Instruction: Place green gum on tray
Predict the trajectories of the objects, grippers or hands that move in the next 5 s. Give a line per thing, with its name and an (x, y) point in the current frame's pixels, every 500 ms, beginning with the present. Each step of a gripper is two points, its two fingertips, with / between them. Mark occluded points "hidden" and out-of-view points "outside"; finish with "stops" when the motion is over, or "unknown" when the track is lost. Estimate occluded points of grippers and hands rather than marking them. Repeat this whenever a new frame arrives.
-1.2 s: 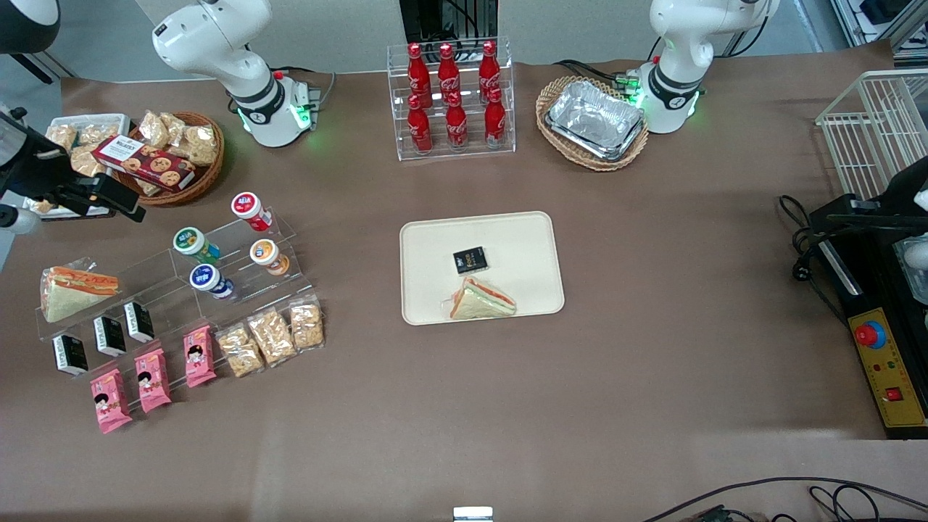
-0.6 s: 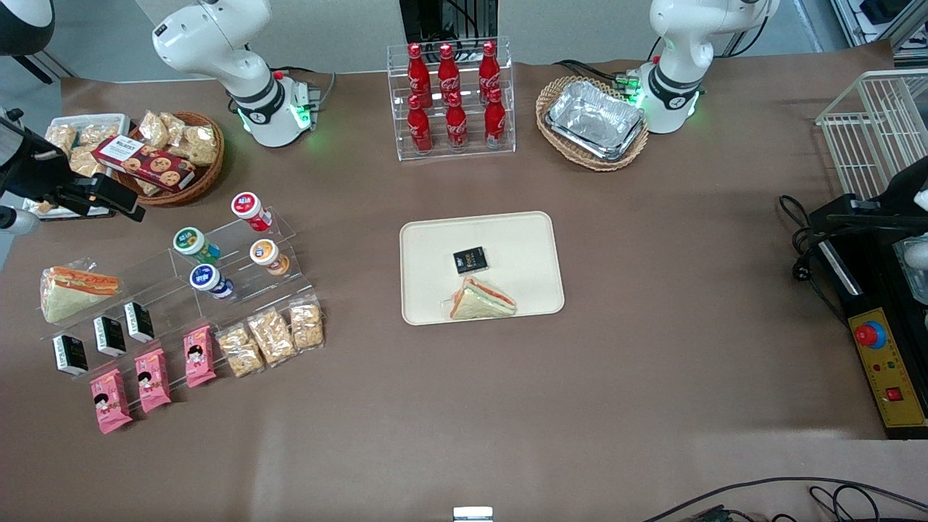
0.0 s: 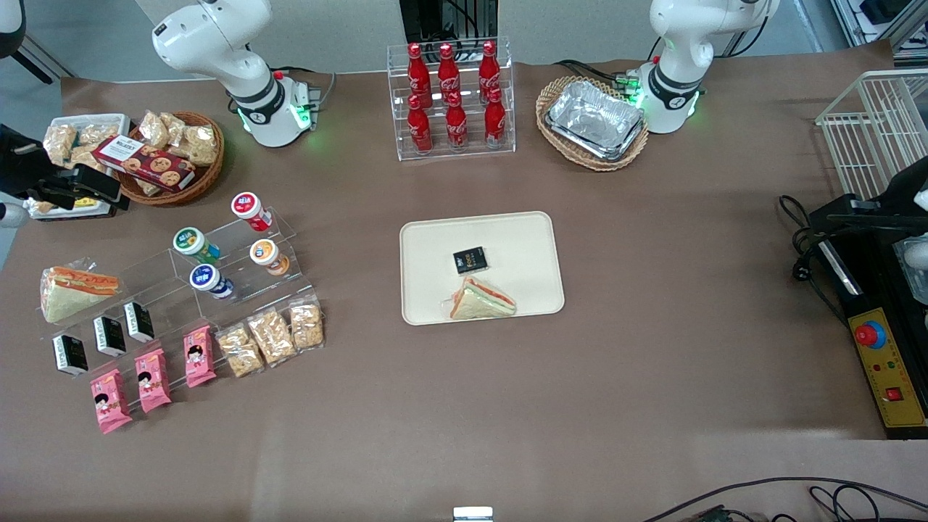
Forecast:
green gum bottle: (196, 245) (196, 245) (196, 245) (196, 245) (196, 245) (196, 245) (177, 238) (145, 222) (205, 198) (311, 186) (374, 206)
gripper: (77, 205)/(127, 205) (79, 195)/(129, 194) (116, 218)/(163, 216) (151, 234)/(193, 233) (168, 235)/(208, 234) (182, 237)/(206, 237) (177, 239)/(200, 239) (120, 210)/(149, 208) (189, 184)/(218, 183) (297, 163)/(326, 167) (367, 187)/(394, 192)

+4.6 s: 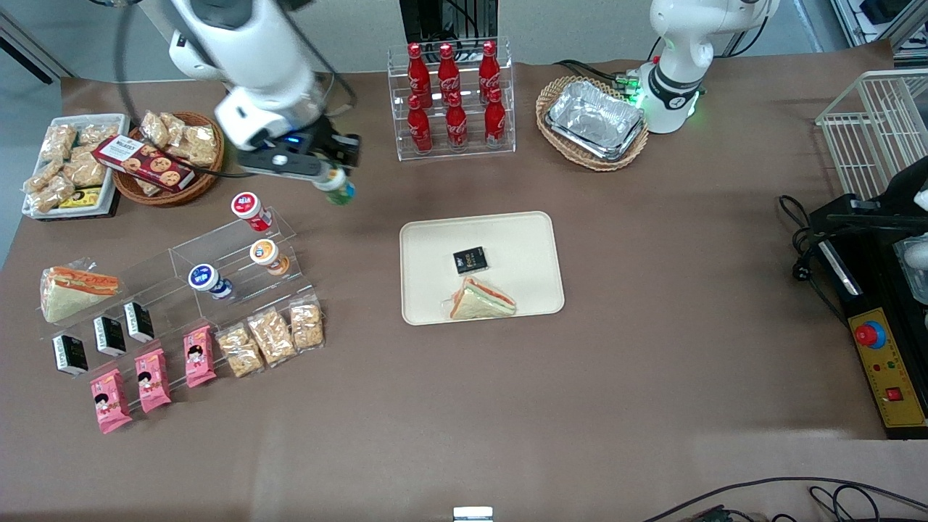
green gum bottle: (335, 186) (385, 212) (409, 228) (425, 238) stops
gripper: (319, 167)/(347, 170) (375, 196)/(401, 200) (405, 219)/(427, 223) (421, 225)/(442, 230) (415, 224)/(447, 233) (409, 222)/(446, 229) (313, 226)/(358, 231) (140, 232)/(193, 229) (44, 236)/(102, 230) (8, 232)/(69, 225) (7, 228)/(68, 221)

